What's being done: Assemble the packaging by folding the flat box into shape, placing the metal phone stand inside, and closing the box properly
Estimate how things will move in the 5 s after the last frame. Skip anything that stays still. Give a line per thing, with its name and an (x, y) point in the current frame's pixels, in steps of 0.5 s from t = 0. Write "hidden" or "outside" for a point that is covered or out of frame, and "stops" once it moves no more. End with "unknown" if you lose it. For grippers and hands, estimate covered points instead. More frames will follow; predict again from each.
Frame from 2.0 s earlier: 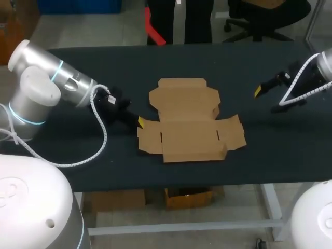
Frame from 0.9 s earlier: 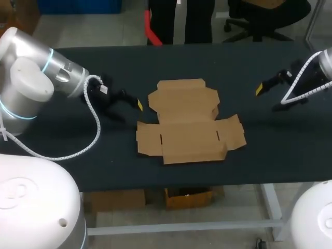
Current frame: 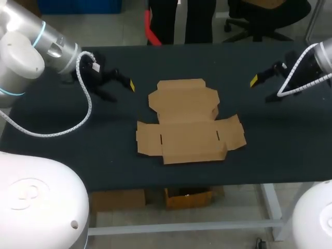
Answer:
robot's left gripper: (121, 93) (121, 92) (124, 89) (124, 86) (124, 83) (125, 84) (127, 84) (127, 85) stops
robot's right gripper: (262, 92) (263, 92) (248, 90) (241, 91) (240, 91) (236, 92) (231, 95) (226, 97) (224, 98) (221, 98) (217, 97)

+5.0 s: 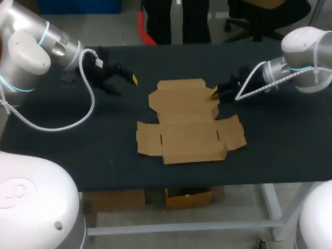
brown cardboard box: (189, 123) (188, 123) (188, 121) (189, 119) (189, 119) (185, 112) (182, 106) (180, 102) (178, 99) (176, 96) (174, 95)
robot's left gripper: (125, 86) (123, 88) (123, 86) (125, 84) (125, 84) (126, 80) (132, 79) (141, 75) (146, 73) (154, 71) (157, 71)
robot's right gripper: (217, 97) (214, 98) (215, 95) (218, 91) (218, 91) (215, 84) (214, 79) (212, 75) (211, 73) (209, 71) (207, 70)

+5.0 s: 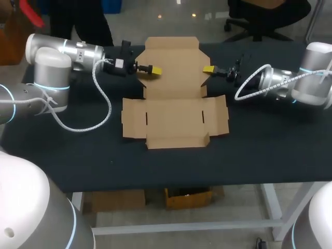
brown cardboard box: (174, 95) (174, 95) (174, 94) (174, 91) (175, 86) (177, 77) (178, 72) (179, 71) (179, 70) (182, 70) (184, 68)
robot's left gripper: (157, 71) (157, 71) (157, 71) (157, 70) (156, 64) (159, 55) (160, 50) (161, 49) (161, 49) (163, 49) (168, 45)
robot's right gripper: (207, 70) (207, 69) (207, 69) (207, 69) (217, 67) (232, 69) (240, 76) (237, 83) (234, 85) (231, 94) (230, 103)

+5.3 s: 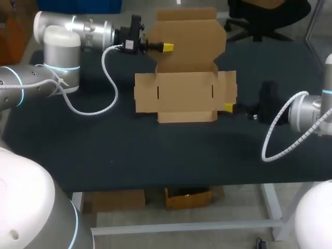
robot's left gripper: (169, 46) (169, 48) (168, 50) stops
robot's right gripper: (230, 107) (222, 112) (211, 116) (202, 120) (199, 122) (197, 124) (193, 124) (189, 124) (188, 124) (186, 121) (185, 121)

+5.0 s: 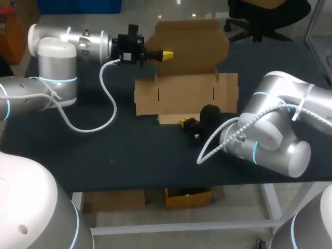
brown cardboard box: (186, 73) (186, 73) (186, 73) (186, 73) (187, 74) (187, 75) (188, 77) (187, 78) (188, 80) stops
robot's left gripper: (169, 53) (169, 53) (169, 53) (170, 55) (170, 57) (170, 62) (170, 66) (169, 69) (170, 72) (171, 74) (170, 76)

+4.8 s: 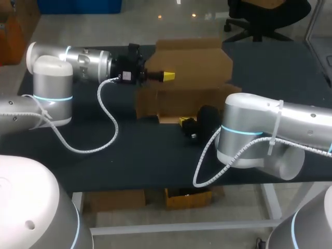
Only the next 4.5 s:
robot's right gripper: (184, 121) (184, 121) (184, 121) (184, 121) (184, 121) (184, 121) (184, 121) (186, 122) (191, 124) (204, 124)

